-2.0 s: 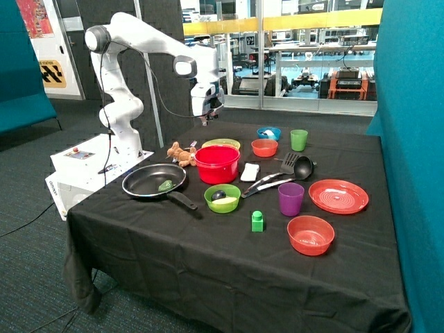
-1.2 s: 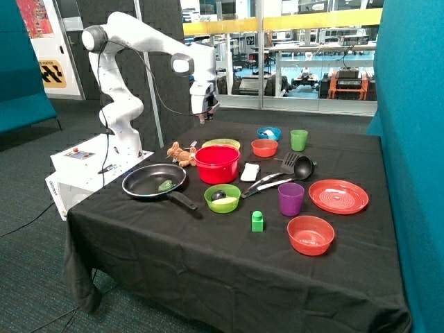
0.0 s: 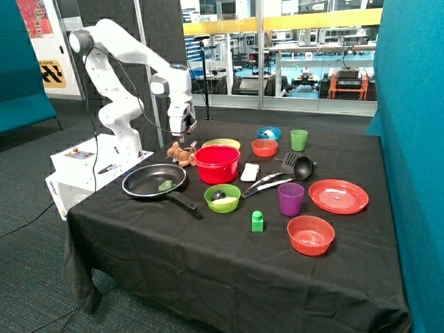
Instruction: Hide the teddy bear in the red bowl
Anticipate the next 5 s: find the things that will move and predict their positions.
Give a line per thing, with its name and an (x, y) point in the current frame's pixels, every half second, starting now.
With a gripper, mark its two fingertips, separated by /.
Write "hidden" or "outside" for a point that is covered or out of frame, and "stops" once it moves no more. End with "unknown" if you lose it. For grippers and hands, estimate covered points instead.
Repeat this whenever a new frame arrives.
gripper: (184, 141)/(188, 136) (180, 146)/(182, 144) (180, 147)/(184, 143) (179, 153)/(185, 146) (178, 157)/(186, 150) (179, 161)/(186, 154) (181, 164)/(189, 157) (184, 162)/(189, 157) (184, 161)/(189, 156) (188, 153)/(188, 152) (188, 150)/(188, 150)

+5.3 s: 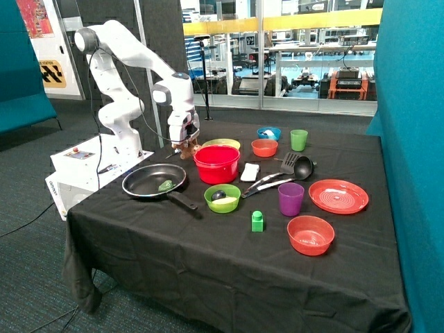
brown teddy bear: (187, 148) (191, 137) (198, 130) (203, 132) (208, 135) (213, 139) (218, 146) (221, 152) (219, 158) (216, 160) (214, 163)
gripper: (188, 146)/(188, 146) (191, 135)/(191, 134) (198, 127)/(198, 126) (204, 125)/(204, 124) (207, 130)/(208, 129) (213, 134)/(213, 134) (218, 140)/(219, 140) (220, 149)/(220, 148) (219, 156)/(220, 155) (217, 159)/(219, 157) (214, 162)/(220, 155)

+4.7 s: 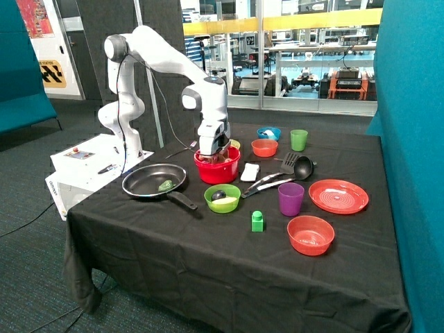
gripper: (216, 160)/(218, 157) (213, 162)/(220, 154) (213, 156)/(218, 148) (212, 147)/(216, 140) (211, 139)/(213, 134) (209, 135)/(210, 131) (208, 132)/(207, 128) (211, 130)/(209, 126) (214, 131)/(213, 128) (216, 133)/(215, 130) (219, 133)/(218, 130)

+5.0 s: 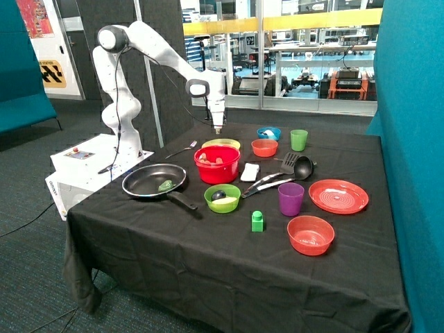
gripper: (219, 133)/(218, 130) (221, 136)/(220, 132) (221, 138)/(220, 134) (221, 140)/(220, 137) (221, 141)/(220, 138) stops

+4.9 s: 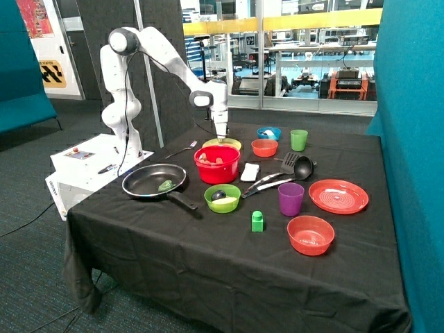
yellow plate: (222, 145) (223, 141) (225, 137) (224, 134) (226, 130) (228, 125) (228, 123) (224, 125) (220, 129) (216, 131) (213, 133)
gripper: (221, 142)/(221, 141) (223, 134)/(223, 134) (223, 128)/(223, 128) (223, 123)/(223, 123) (224, 119)/(224, 118) (226, 112)/(226, 112) (226, 109)/(226, 109) (224, 111)/(224, 111) (220, 116)/(220, 116) (217, 117)/(217, 117) (215, 118)/(215, 118)

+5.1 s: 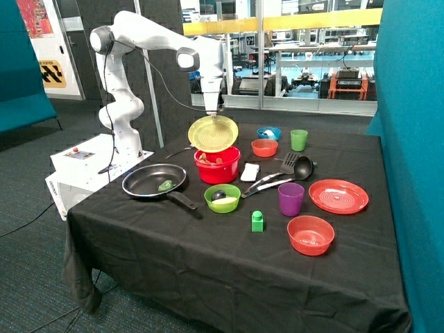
yellow plate: (213, 134) (214, 139) (216, 144) (215, 145) (216, 146) (217, 147) (218, 148) stops
gripper: (214, 119)/(214, 119) (215, 124)/(215, 123) (216, 128)/(217, 128) (216, 130)/(216, 130) (217, 129)/(217, 129) (218, 133)/(218, 133) (218, 135)/(218, 134) (218, 135)/(218, 134) (218, 136)/(218, 132) (218, 135)/(218, 131) (218, 133)/(218, 128)

